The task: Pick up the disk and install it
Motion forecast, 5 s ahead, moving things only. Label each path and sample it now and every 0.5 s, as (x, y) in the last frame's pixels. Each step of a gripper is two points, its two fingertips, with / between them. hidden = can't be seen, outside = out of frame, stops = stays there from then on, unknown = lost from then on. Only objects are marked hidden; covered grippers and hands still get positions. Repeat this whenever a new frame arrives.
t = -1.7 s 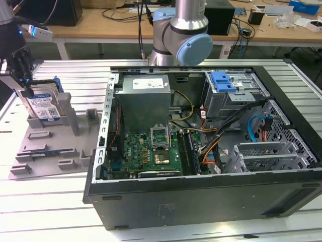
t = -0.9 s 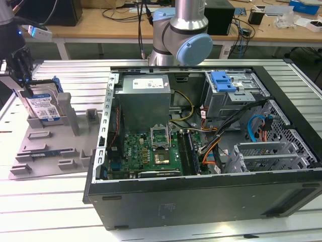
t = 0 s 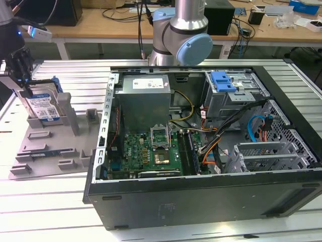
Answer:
hard disk in blue caddy: (43, 103) (43, 102) (42, 100) (41, 98) (39, 96) (38, 93) (36, 89) (35, 85) (34, 82) (32, 78) (31, 74)
gripper: (31, 89)/(28, 95) (31, 89)/(28, 95) (30, 86)/(26, 92) (28, 84)/(25, 90) (28, 82)/(24, 88) (26, 79)/(23, 85) (25, 75)/(21, 81) (24, 71)/(20, 77) (23, 68)/(19, 73) (21, 62)/(16, 67) (19, 57)/(14, 62)

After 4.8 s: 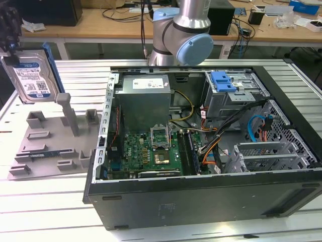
hard disk in blue caddy: (32, 76) (31, 71) (30, 67) (29, 62) (28, 59) (27, 55) (26, 51) (25, 47) (25, 44) (24, 42) (24, 39)
gripper: (19, 59)/(15, 64) (18, 54)/(13, 59) (15, 47)/(10, 52) (14, 44)/(9, 49) (14, 40)/(8, 45) (13, 38)/(7, 43) (12, 34)/(6, 39) (10, 28)/(4, 32) (8, 22)/(2, 27) (7, 17)/(1, 21) (7, 17)/(1, 21)

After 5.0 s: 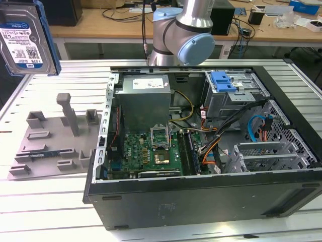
hard disk in blue caddy: (24, 39) (27, 39) (31, 39) (37, 38) (49, 38) (61, 39) (73, 39) (86, 39) (99, 40) (115, 41) (132, 42)
gripper: (7, 17)/(1, 21) (8, 17)/(1, 21) (12, 16)/(5, 21) (19, 16)/(12, 20) (25, 16)/(19, 20) (39, 16)/(34, 20) (52, 17)/(47, 21) (73, 18)/(69, 22) (87, 18)/(84, 23) (106, 20)/(104, 25) (126, 22)/(126, 27)

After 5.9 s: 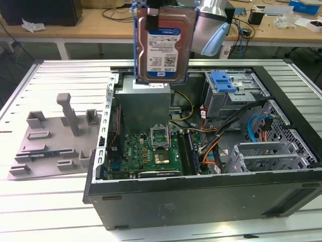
hard disk in blue caddy: (163, 45) (176, 49) (189, 52) (200, 56) (210, 62) (219, 67) (228, 72) (234, 75) (238, 77) (242, 80) (243, 81)
gripper: (154, 25)/(155, 30) (169, 27)/(171, 32) (176, 30)/(178, 35) (186, 35)/(189, 41) (193, 38)/(197, 45) (202, 42)/(206, 49) (212, 48)/(217, 55) (225, 54)/(231, 62) (229, 57)/(235, 65) stops

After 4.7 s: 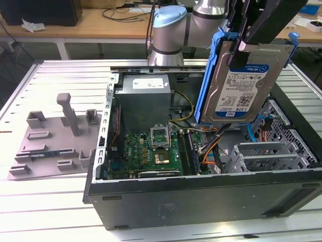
hard disk in blue caddy: (243, 81) (243, 81) (244, 82) (246, 84) (251, 87) (259, 90) (267, 92) (274, 93) (280, 94) (284, 95) (283, 93)
gripper: (229, 57)/(235, 66) (229, 57)/(235, 66) (229, 57)/(235, 66) (231, 60)/(237, 69) (234, 62)/(241, 71) (244, 64)/(252, 74) (255, 66)/(263, 76) (266, 69)/(276, 79) (272, 70)/(282, 80) (272, 70)/(282, 80) (271, 67)/(280, 78)

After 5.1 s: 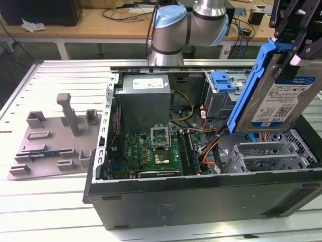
hard disk in blue caddy: (283, 92) (286, 94) (289, 94) (291, 95) (293, 96) (295, 96) (297, 96) (299, 96) stops
gripper: (271, 67)/(280, 78) (274, 68)/(284, 79) (277, 70)/(287, 81) (280, 71)/(289, 82) (281, 71)/(290, 82) (281, 72)/(291, 83) (281, 72)/(291, 83) (285, 72)/(295, 83) (289, 72)/(298, 83) stops

